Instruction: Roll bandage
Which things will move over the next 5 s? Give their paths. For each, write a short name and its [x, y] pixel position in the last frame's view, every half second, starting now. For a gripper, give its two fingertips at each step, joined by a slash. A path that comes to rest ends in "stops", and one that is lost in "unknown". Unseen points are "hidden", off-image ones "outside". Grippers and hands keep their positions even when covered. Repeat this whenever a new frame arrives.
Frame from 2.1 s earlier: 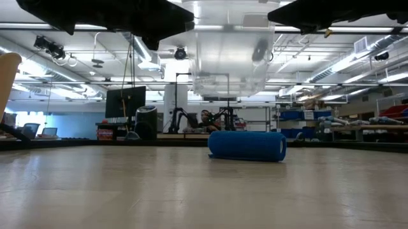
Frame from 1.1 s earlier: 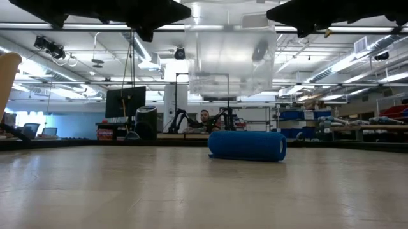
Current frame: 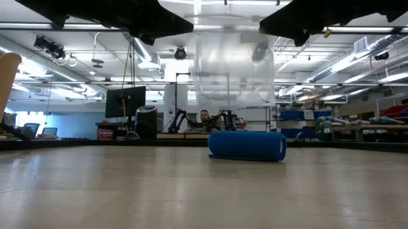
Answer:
clear plastic zip bag: [233, 60] [226, 59] [231, 54] [232, 46] [233, 39] [220, 37] [217, 43] [221, 53] [217, 66] [209, 81] [201, 96]
robot's left gripper: [193, 28]/[193, 27] [194, 22]/[194, 22] [193, 27]/[193, 26] [205, 8]/[205, 8] [227, 11]/[227, 11] [230, 12]/[230, 12] [231, 7]/[231, 7] [235, 18]/[235, 18] [219, 60]/[219, 60] [199, 74]/[199, 74] [189, 70]/[189, 70]
robot's right gripper: [261, 24]/[260, 29] [262, 28]/[262, 28] [269, 14]/[269, 14] [261, 11]/[261, 11] [243, 12]/[243, 12] [233, 17]/[233, 17] [233, 20]/[233, 20] [235, 28]/[235, 28] [243, 58]/[242, 58] [248, 64]/[248, 63] [269, 81]/[266, 86]

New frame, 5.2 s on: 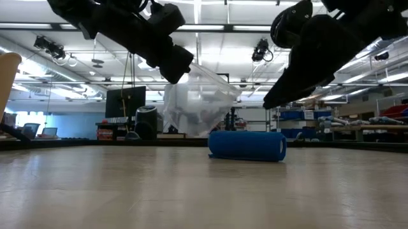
blue bandage roll: [247, 146] [245, 146] [236, 127] [237, 64] [246, 52] [250, 62] [253, 57] [253, 52] [250, 52] [245, 53] [241, 60]
clear plastic zip bag: [198, 102] [199, 102] [197, 106] [206, 109] [218, 101] [203, 96] [209, 97] [213, 93] [207, 85] [210, 86] [211, 84]
robot's left gripper: [189, 70]/[189, 70] [189, 72]/[189, 72] [190, 73]/[190, 73] [190, 80]/[191, 80] [200, 69]/[200, 69] [205, 60]/[206, 60] [208, 57]/[208, 57] [204, 63]/[205, 63] [210, 51]/[210, 51] [215, 46]/[216, 46] [217, 51]/[217, 51]
robot's right gripper: [267, 100]/[266, 105] [261, 141]/[264, 144] [261, 143]/[261, 143] [255, 57]/[256, 56] [259, 50]/[260, 48] [264, 59]/[264, 56] [267, 61]/[266, 58] [268, 52]/[269, 49] [264, 50]/[264, 47] [258, 50]/[257, 46] [255, 58]/[254, 55]

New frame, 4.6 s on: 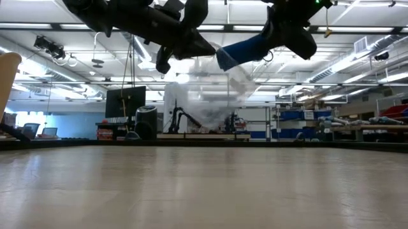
blue bandage roll: [244, 53] [241, 62] [229, 64] [216, 55] [210, 46] [221, 63] [224, 41] [224, 40] [224, 38] [245, 48] [254, 62]
clear plastic zip bag: [210, 86] [212, 84] [201, 78] [203, 59] [205, 46] [224, 55] [223, 35] [220, 34] [217, 32] [235, 40] [246, 50]
robot's left gripper: [215, 51]/[215, 51] [218, 50]/[218, 50] [220, 48]/[220, 48] [225, 34]/[226, 34] [225, 11]/[226, 10] [206, 15]/[206, 15] outside outside outside [206, 15]/[206, 15] [203, 32]/[204, 31]
robot's right gripper: [257, 49]/[256, 46] [255, 60]/[254, 57] [245, 62]/[244, 60] [232, 60]/[231, 60] [225, 47]/[224, 47] [242, 27]/[242, 27] [270, 14]/[265, 23] outside/[267, 5] [255, 1]/[254, 7] [266, 1]/[266, 1] [270, 15]/[270, 15]

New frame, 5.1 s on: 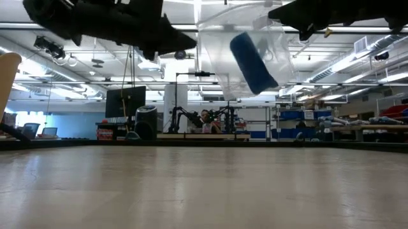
blue bandage roll: [253, 64] [244, 72] [222, 78] [222, 76] [225, 78] [237, 81] [243, 81] [248, 73] [249, 73] [244, 76] [219, 92]
clear plastic zip bag: [245, 51] [236, 57] [215, 65] [215, 62] [218, 64] [228, 66] [234, 62] [240, 56] [241, 55] [238, 60] [226, 77]
robot's left gripper: [197, 43]/[198, 41] [199, 7]/outside [231, 16]/[235, 12] [230, 13]/[232, 11] [229, 15]/[230, 15] [221, 26]/[222, 26] [216, 35]/[217, 35] [209, 39]/[210, 40] [200, 49]/[201, 50] [193, 55]/[193, 55] [186, 57]/[186, 57]
robot's right gripper: [270, 15]/[270, 15] [256, 21]/[256, 21] [233, 27]/[233, 27] [235, 24]/[235, 24] [235, 24]/[235, 24] [236, 24]/[236, 24] [237, 22]/[237, 22] [244, 15]/[244, 15] [247, 14]/[247, 14] [247, 15]/[247, 15] [248, 17]/[248, 17]

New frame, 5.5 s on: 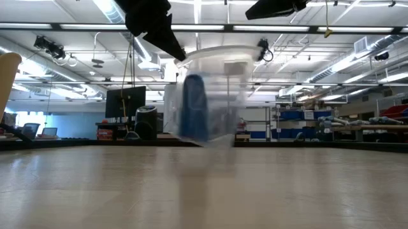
blue bandage roll: [194, 108] [156, 57] [117, 5] [61, 5] hidden hidden hidden hidden hidden hidden hidden
clear plastic zip bag: [214, 95] [168, 49] [122, 2] [67, 1] hidden hidden hidden hidden hidden hidden hidden
robot's left gripper: [183, 59]/[183, 59] [168, 40]/[168, 40] outside outside outside outside outside outside outside outside outside
robot's right gripper: [248, 14]/[248, 16] [259, 9]/[259, 12] [261, 11]/[261, 14] [262, 13]/[262, 15] [260, 8]/[260, 12] [259, 7]/[261, 12] stops

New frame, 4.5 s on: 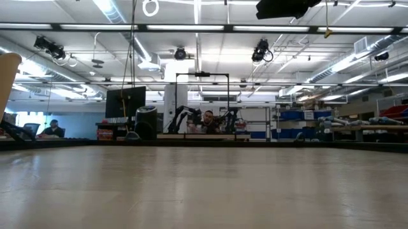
clear plastic zip bag: hidden hidden hidden hidden hidden hidden hidden [29, 48] [98, 63] [108, 65] [107, 65]
yellow plastic basket: [3, 89] [3, 89] [3, 89] [3, 89] [3, 89] [4, 94] [17, 110] [64, 106] [122, 107] [134, 108] [134, 108]
robot's left gripper: outside outside outside outside outside outside [45, 109]/[45, 109] [156, 112]/[156, 112] [205, 87]/[205, 87] [168, 22]/[168, 22] [146, 26]/[146, 26]
robot's right gripper: [259, 7]/[258, 15] [259, 8]/[258, 15] [259, 8]/[258, 14] [259, 7]/[259, 14] outside/[258, 8] [260, 4]/[259, 8] [260, 6]/[260, 7] [262, 5]/[261, 5] [272, 0]/[272, 0] [221, 50]/[221, 50] [203, 93]/[203, 93]

